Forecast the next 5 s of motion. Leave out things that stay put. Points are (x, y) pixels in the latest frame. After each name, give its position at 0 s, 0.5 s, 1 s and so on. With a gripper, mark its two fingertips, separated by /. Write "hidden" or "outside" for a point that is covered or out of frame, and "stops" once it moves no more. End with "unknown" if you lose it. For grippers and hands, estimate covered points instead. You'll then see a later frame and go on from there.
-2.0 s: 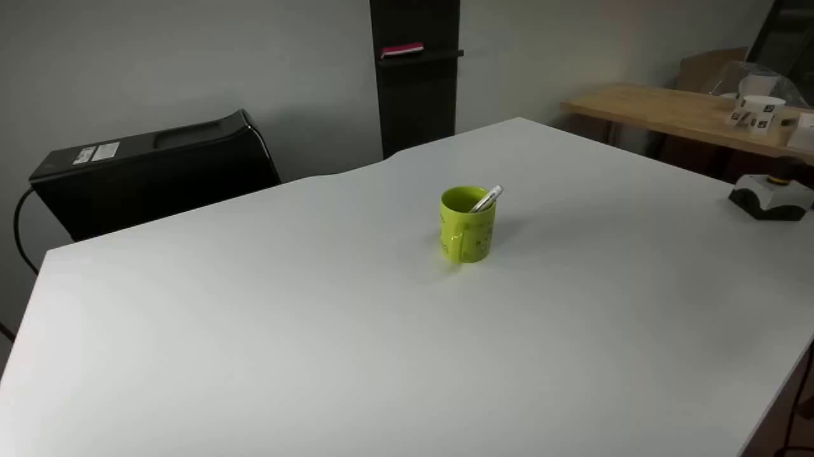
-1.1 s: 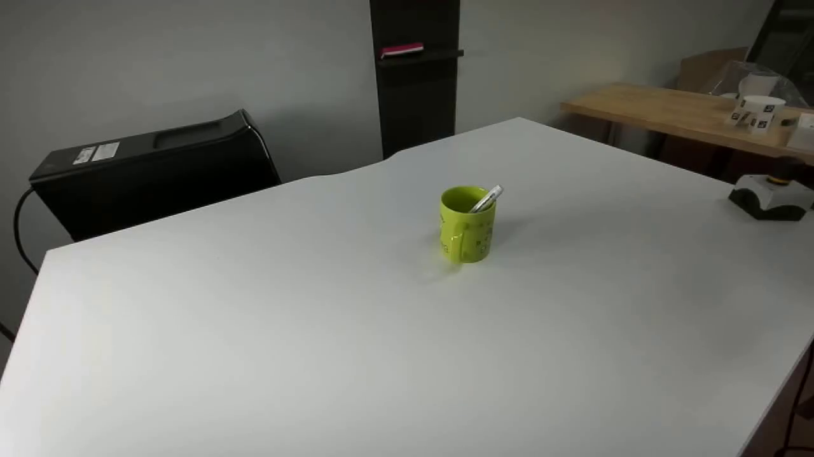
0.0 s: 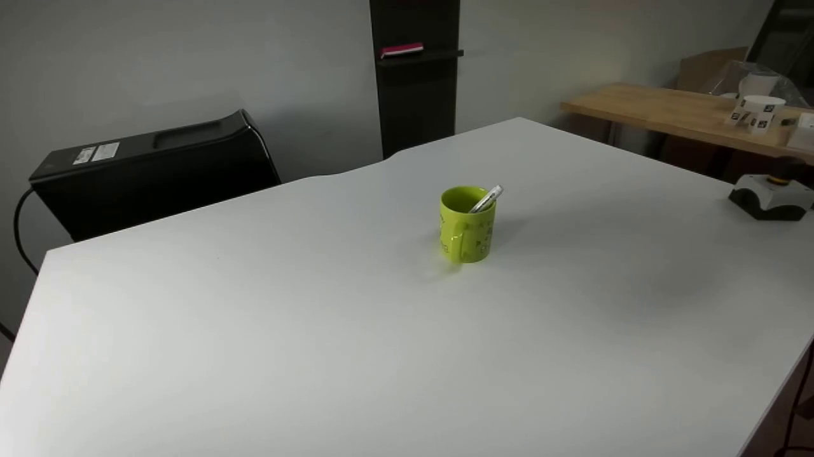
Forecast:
gripper: outside (745, 78)/(714, 91) (726, 84)/(693, 97) (726, 84)/(693, 96) (699, 138)/(669, 156) (624, 189)/(597, 210) (567, 183)/(539, 206) (556, 185)/(528, 208) (556, 187)/(529, 212) (557, 204)/(533, 232) (540, 171)/(513, 197)

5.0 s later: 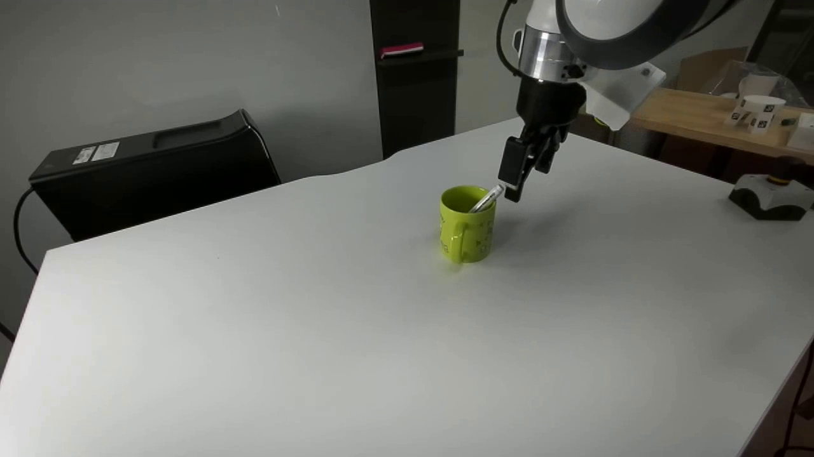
gripper: (540, 171)/(513, 197) (525, 170)/(495, 195) (511, 181)/(481, 205) (506, 164)/(475, 187) (517, 164)/(480, 185) (526, 161)/(484, 174) (520, 171)/(476, 178) (520, 179)/(475, 184) (526, 182)/(481, 186) (519, 188)/(492, 191) (506, 188)/(496, 189)

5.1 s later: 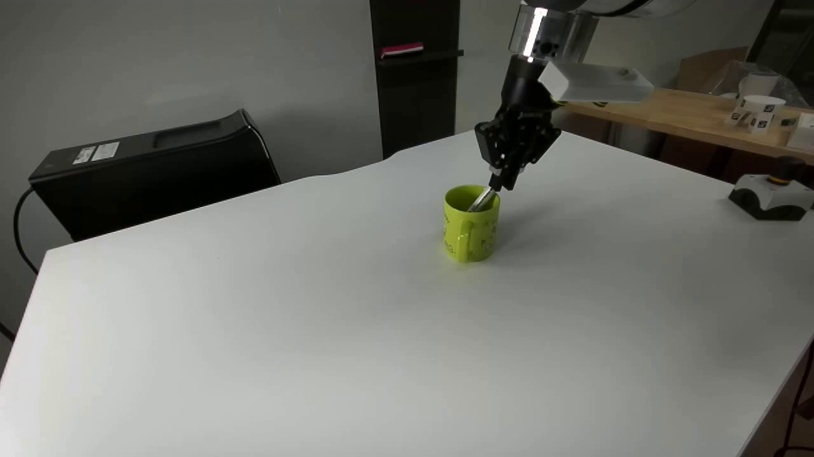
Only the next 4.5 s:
white marker with blue cap: (476, 207) (475, 193) (467, 168) (446, 150) (419, 151) (419, 186) (424, 220) (427, 241) (436, 249) (444, 255)
gripper: (506, 187)/(497, 188) (497, 165)/(489, 167) (480, 135)/(473, 137) (461, 109)/(453, 111) (429, 114)/(421, 115) (430, 152)/(422, 152) (437, 191)/(429, 192) (432, 207)/(424, 208) (438, 202)/(413, 205) (432, 172)/(393, 183)

